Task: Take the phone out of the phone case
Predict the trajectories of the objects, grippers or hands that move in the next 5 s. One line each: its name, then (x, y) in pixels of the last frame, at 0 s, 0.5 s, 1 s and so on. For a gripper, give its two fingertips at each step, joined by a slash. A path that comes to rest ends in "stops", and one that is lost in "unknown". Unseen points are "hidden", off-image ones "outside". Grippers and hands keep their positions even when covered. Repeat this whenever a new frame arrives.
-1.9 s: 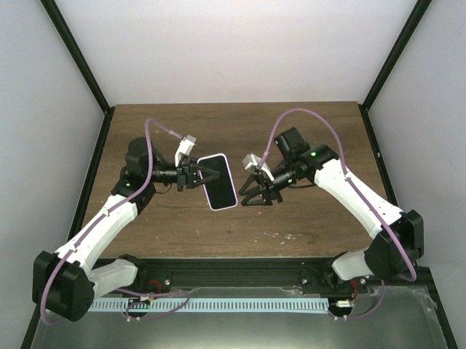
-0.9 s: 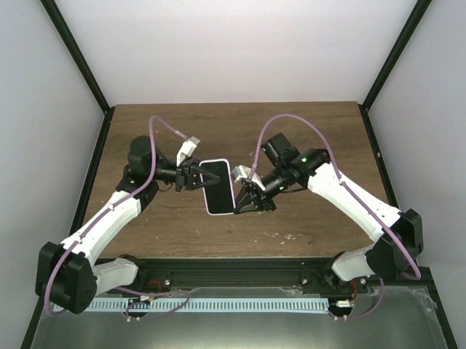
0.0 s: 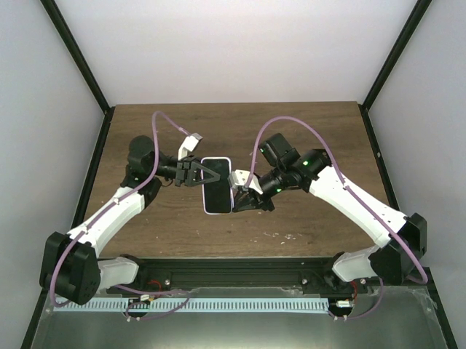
silver-edged phone with black screen: (217, 185) (219, 181) (220, 174) (223, 169) (228, 168) (234, 179) (245, 188) (249, 190) stops
lavender phone case: (217, 185) (219, 181) (220, 174) (223, 169) (228, 168) (234, 179) (245, 188) (250, 190) stops
robot's left gripper: (221, 176)/(220, 177) (223, 175)/(223, 176) (223, 163)/(223, 164) (226, 161)/(226, 162) (231, 157)/(231, 157) (222, 171)/(229, 171) (214, 195)/(227, 197) (238, 202)/(251, 209) (249, 203)/(261, 212) (247, 202)/(261, 211) (243, 201)/(256, 209)
robot's right gripper: (233, 211)/(232, 206) (234, 206)/(233, 203) (232, 187)/(233, 181) (233, 182)/(233, 174) (233, 174)/(232, 173) (240, 193)/(241, 192) (250, 196)/(252, 196) (257, 202)/(259, 202) stops

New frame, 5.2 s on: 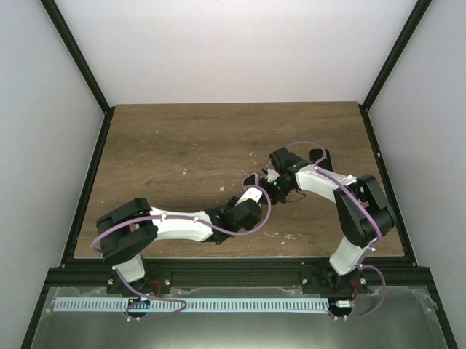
silver-edged phone with black screen: (249, 191) (249, 189) (248, 189) (234, 182) (205, 176) (201, 181) (203, 184) (204, 184) (206, 185) (218, 181) (241, 169)
lavender phone case: (250, 191) (250, 189) (250, 189) (244, 182) (254, 158) (271, 155) (292, 157) (281, 164) (276, 169) (283, 171) (284, 171)
dark teal-edged phone: hidden hidden hidden (286, 169) (286, 169) (286, 169) (299, 170) stops
robot's left gripper: (244, 201)/(257, 209) (244, 198)/(256, 205) (247, 200)/(248, 200) (239, 197)/(240, 197) (208, 188)/(209, 188) (196, 195)/(197, 195) (197, 196)/(198, 196) (198, 197)/(199, 197) (200, 198)/(201, 199) (210, 197)/(210, 197) (230, 184)/(231, 185)
robot's right gripper: (254, 202)/(256, 202) (254, 200)/(256, 201) (251, 198)/(252, 199) (245, 194)/(247, 195) (259, 171)/(260, 171) (272, 159)/(273, 159) (298, 166)/(299, 167) (285, 160)/(286, 160) (280, 176)/(281, 176) (286, 175)/(289, 176) (296, 165)/(305, 165)

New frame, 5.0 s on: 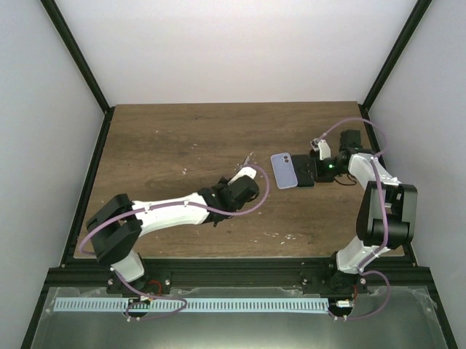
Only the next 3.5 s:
silver-edged phone with black screen: (242, 168) (243, 166) (243, 166) (251, 168) (253, 171) stops
robot's left gripper: (235, 181)/(236, 182) (241, 173)/(242, 173) (241, 173)/(241, 174) (251, 173)/(252, 174) (252, 177)/(257, 184) (245, 168)/(260, 180) (198, 151)/(219, 158) (169, 154)/(194, 158)
robot's right gripper: (299, 170)/(305, 170) (303, 176)/(304, 176) (295, 178)/(296, 178) (313, 160)/(317, 160) (309, 164)/(313, 164) (309, 164)/(314, 164) (317, 145)/(327, 142) (307, 147)/(329, 138)

